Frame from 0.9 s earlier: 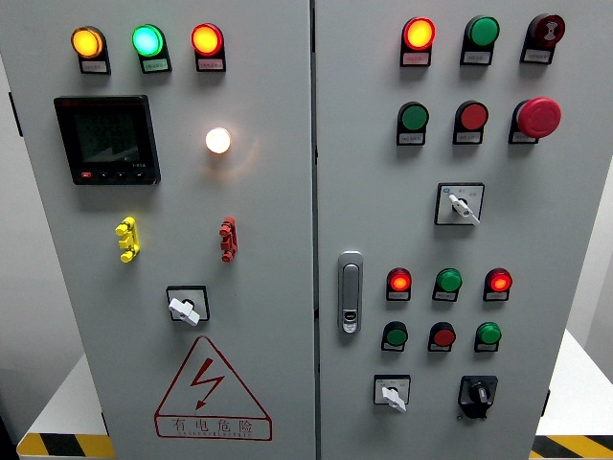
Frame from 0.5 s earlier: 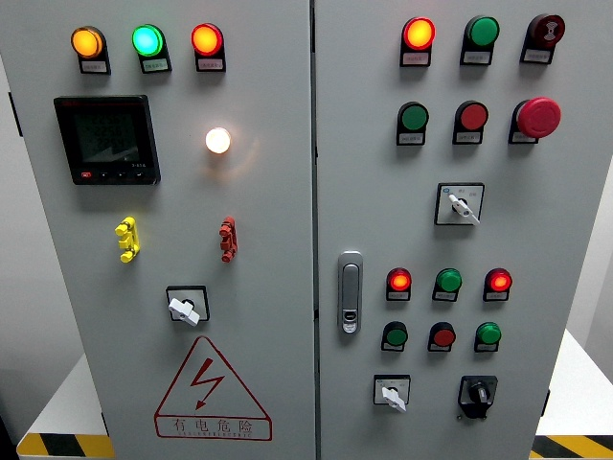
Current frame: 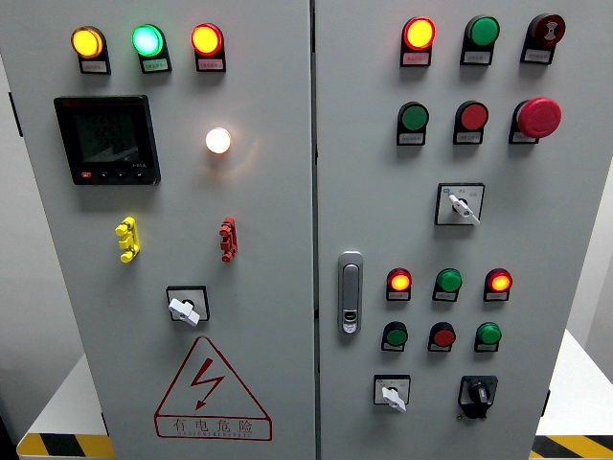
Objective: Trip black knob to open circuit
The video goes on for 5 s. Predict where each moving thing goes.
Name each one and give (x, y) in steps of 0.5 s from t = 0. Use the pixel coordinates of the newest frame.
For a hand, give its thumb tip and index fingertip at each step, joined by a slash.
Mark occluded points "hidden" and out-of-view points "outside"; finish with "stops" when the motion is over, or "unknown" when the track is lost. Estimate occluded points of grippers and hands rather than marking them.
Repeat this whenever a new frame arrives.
right robot hand: outside outside outside outside outside outside outside (496, 458)/(498, 431) (492, 458)/(495, 416) (484, 458)/(492, 412) (478, 458)/(489, 411)

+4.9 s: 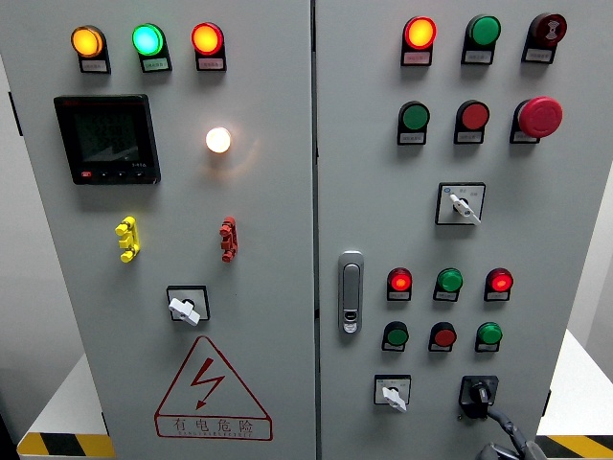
right robot hand: (479, 458)/(489, 411) (476, 458)/(488, 412) (473, 458)/(487, 412) (471, 458)/(486, 413) (467, 458)/(483, 413) (463, 458)/(478, 414) (458, 458)/(475, 414) (459, 458)/(477, 414) (469, 458)/(481, 418) (488, 458)/(497, 430) (502, 458)/(509, 444)

